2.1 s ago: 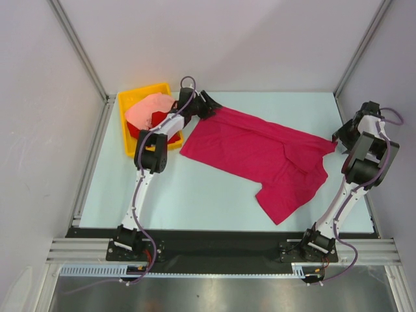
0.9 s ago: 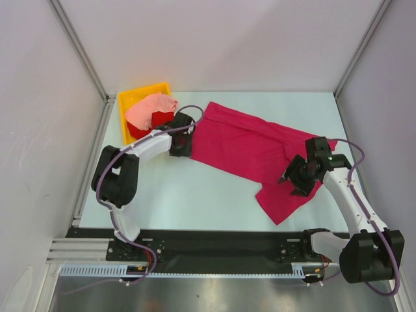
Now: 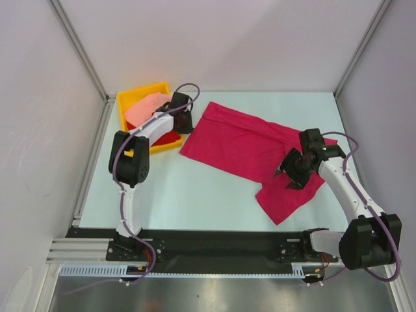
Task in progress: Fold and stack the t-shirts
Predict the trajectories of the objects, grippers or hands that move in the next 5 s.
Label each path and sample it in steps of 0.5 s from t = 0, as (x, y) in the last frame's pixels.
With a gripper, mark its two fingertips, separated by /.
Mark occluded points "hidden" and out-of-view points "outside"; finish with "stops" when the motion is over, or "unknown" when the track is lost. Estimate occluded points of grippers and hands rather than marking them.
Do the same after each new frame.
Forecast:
magenta t-shirt: (261, 154) (261, 154) (261, 154) (261, 154) (261, 154) (261, 154) (261, 154) (262, 154) (267, 147) (267, 143) (266, 141)
yellow bin of clothes: (150, 118) (139, 119) (135, 120) stops
robot's left gripper: (188, 132)/(190, 132) (168, 145)/(175, 144) (174, 154)/(183, 152) (180, 153)/(181, 153) (181, 153)/(181, 153) (181, 153)/(181, 153) (181, 152)/(181, 152) (181, 153)/(181, 153) (188, 118)/(188, 118) (195, 114)/(195, 114) (200, 116)/(200, 116)
robot's right gripper: (274, 176)/(286, 186) (279, 177)/(291, 188) (294, 187)/(307, 202) (296, 202)/(304, 211) (293, 202)/(300, 211) (293, 205)/(297, 210) (295, 206)/(295, 206) (298, 205)/(298, 205) (309, 179)/(309, 179) (317, 162)/(317, 162) (318, 154)/(318, 154)

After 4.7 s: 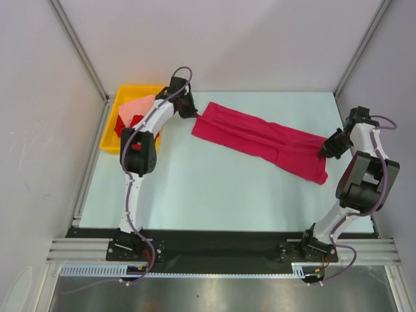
robot's left gripper: (198, 116)/(198, 116) (201, 114)/(201, 114) (202, 116)/(202, 116) (198, 113)/(205, 110) (202, 119)/(209, 117) (210, 133)/(216, 132) (205, 133)/(211, 132) (194, 129)/(203, 127) (190, 129)/(197, 127) (220, 116)/(225, 114) (220, 120)/(222, 117)
robot's right gripper: (319, 156)/(319, 156) (317, 154)/(317, 154) (320, 150)/(320, 150) (321, 145)/(325, 150) (321, 151)/(328, 158) (318, 167)/(320, 168) (321, 175)/(324, 178) (312, 162)/(319, 170) (323, 172)/(326, 175) (293, 128)/(297, 135) (289, 145)/(289, 145)

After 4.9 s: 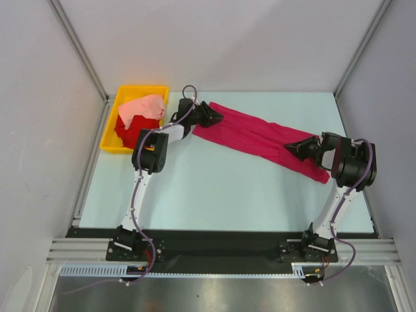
magenta t-shirt: (265, 140) (265, 140) (265, 140) (265, 140) (265, 140) (265, 140) (265, 140) (263, 137) (259, 139) (256, 146) (256, 146)
robot's left gripper: (220, 120)/(223, 117) (219, 120)/(222, 117) (200, 123)/(213, 119) (191, 135)/(203, 133) (192, 133)/(203, 131) (190, 135)/(201, 132) (194, 133)/(194, 133) (193, 142)/(193, 142) (212, 171)/(212, 171) (205, 198)/(219, 196) (181, 158)/(196, 157)
robot's right gripper: (285, 145)/(286, 146) (300, 133)/(300, 134) (314, 147)/(322, 165) (314, 173)/(317, 189) (313, 172)/(317, 191) (315, 172)/(317, 189) (317, 172)/(318, 181) (320, 163)/(320, 163) (314, 135)/(315, 135) (316, 122)/(322, 130) (306, 125)/(318, 137)

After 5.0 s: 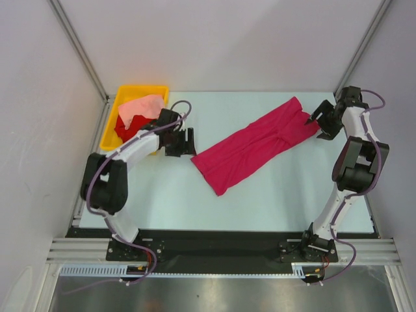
magenta t-shirt: (256, 146) (256, 146) (256, 146) (250, 155) (248, 159) stops
robot's left gripper: (181, 156)/(196, 155) (190, 153)/(199, 154) (198, 161)/(198, 161) (190, 180)/(190, 180) (201, 202)/(201, 202) (207, 205)/(209, 205) (206, 206)/(209, 206) (203, 207)/(207, 207) (205, 206)/(210, 206) stops
robot's right gripper: (306, 125)/(318, 137) (304, 129)/(316, 141) (309, 131)/(318, 141) (306, 124)/(312, 131) (288, 113)/(288, 113) (287, 103)/(294, 111) (283, 151)/(297, 161) (252, 216)/(261, 223) (251, 216)/(258, 222) (248, 218)/(251, 221) (252, 221)/(252, 221)

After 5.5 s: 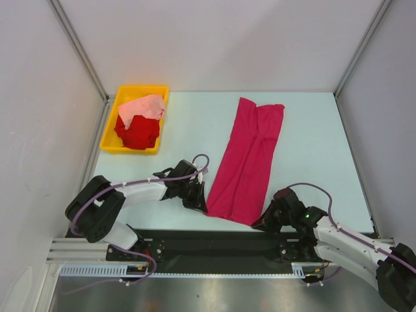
magenta t-shirt: (248, 162) (249, 161) (249, 162) (250, 157) (252, 146) (253, 141) stops
robot's left gripper: (207, 211)/(207, 211) (211, 204)/(211, 204) (210, 206)/(210, 206) (219, 190)/(219, 190) (232, 148)/(232, 148) (236, 138)/(236, 138) (234, 137)/(234, 137) (234, 132)/(234, 132) (231, 132)/(237, 129) (213, 137)/(223, 135) (228, 154)/(233, 153)
robot's right gripper: (253, 226)/(253, 226) (254, 216)/(260, 221) (255, 223)/(259, 227) (262, 200)/(262, 200) (272, 164)/(272, 164) (275, 151)/(275, 151) (275, 148)/(275, 148) (274, 143)/(274, 143) (276, 141)/(278, 143) (258, 138)/(263, 140) (253, 141)/(253, 141)

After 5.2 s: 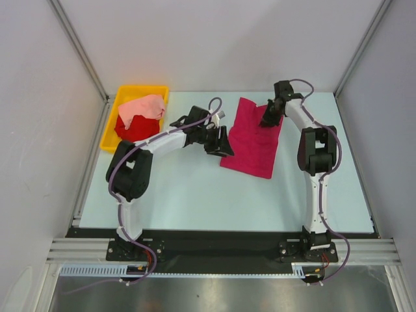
magenta t-shirt: (254, 138) (254, 138) (254, 138) (254, 138) (254, 138) (254, 138) (254, 138) (254, 138) (254, 138) (254, 138) (243, 164)
robot's left gripper: (227, 156)/(234, 155) (229, 160)/(235, 159) (216, 161)/(226, 161) (210, 169)/(219, 166) (215, 168)/(221, 163) (218, 167)/(223, 164) (222, 166)/(222, 166) (222, 166)/(222, 166) (222, 166)/(222, 166) (221, 167)/(221, 167) (209, 196)/(209, 196)
robot's right gripper: (260, 126)/(262, 127) (265, 140)/(268, 142) (280, 138)/(290, 146) (269, 175)/(276, 186) (267, 171)/(273, 181) (264, 173)/(270, 183) (263, 171)/(267, 180) (264, 171)/(267, 179) (266, 171)/(269, 179) (265, 176)/(265, 176) (265, 202)/(265, 202)

